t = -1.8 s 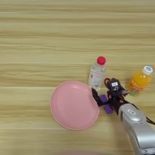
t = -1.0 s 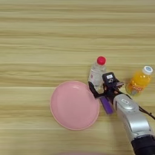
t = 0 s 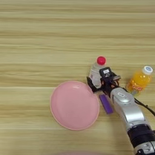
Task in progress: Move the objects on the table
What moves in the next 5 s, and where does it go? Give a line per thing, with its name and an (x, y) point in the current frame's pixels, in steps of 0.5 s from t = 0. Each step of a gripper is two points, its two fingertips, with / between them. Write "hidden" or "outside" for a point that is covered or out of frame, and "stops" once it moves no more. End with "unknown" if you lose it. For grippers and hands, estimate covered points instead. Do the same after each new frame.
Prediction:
clear water bottle with red cap: (97, 73) (97, 73) (97, 73) (97, 73) (97, 73) (97, 73) (97, 72) (96, 67) (93, 66) (89, 76) (84, 85)
black robot gripper: (87, 77)/(106, 68) (87, 74)/(106, 66) (86, 73)/(106, 65) (85, 72)/(105, 64) (87, 71)/(104, 65) (88, 71)/(103, 65) (89, 69)/(103, 64) (88, 64)/(103, 59) (83, 64)/(100, 57) (79, 74)/(96, 66) (74, 83)/(90, 75)

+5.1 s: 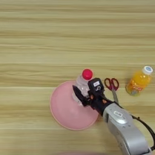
clear water bottle with red cap: (82, 87) (82, 89) (81, 92) (81, 94) stops
black robot gripper: (73, 85)/(89, 76) (72, 88)/(88, 79) (71, 91)/(87, 82) (71, 93)/(86, 84) (69, 94)/(88, 85) (68, 95)/(89, 85) (67, 93)/(88, 82) (67, 88)/(87, 77) (70, 79)/(90, 70) (84, 67)/(106, 59) (97, 54)/(122, 49)

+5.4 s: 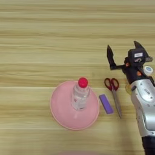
orange juice bottle with white cap: (139, 81) (139, 81) (139, 81) (139, 81) (139, 81) (139, 81) (139, 81) (139, 81) (139, 81) (139, 81) (128, 75)
black robot gripper: (108, 44)/(134, 41) (126, 45)/(154, 45) (131, 53)/(154, 54) (132, 58)/(154, 59) (134, 63)/(154, 64) (133, 67)/(154, 68) (131, 70)/(154, 71) (130, 72)/(153, 73) (132, 73)/(151, 74) (131, 73)/(149, 73) (120, 67)/(139, 66)

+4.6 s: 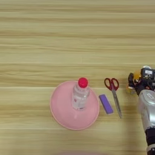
orange juice bottle with white cap: (139, 81) (126, 73) (114, 70) (103, 73) (99, 76) (99, 77) (99, 77) (100, 78) stops
black robot gripper: (131, 73)/(149, 73) (118, 66)/(136, 65) (106, 63)/(124, 61) (95, 67)/(113, 63) (91, 70)/(108, 65) (90, 72)/(108, 66) (89, 72)/(109, 66) (92, 73)/(113, 67) (95, 73)/(117, 69) (100, 69)/(124, 66) (115, 60)/(141, 61)

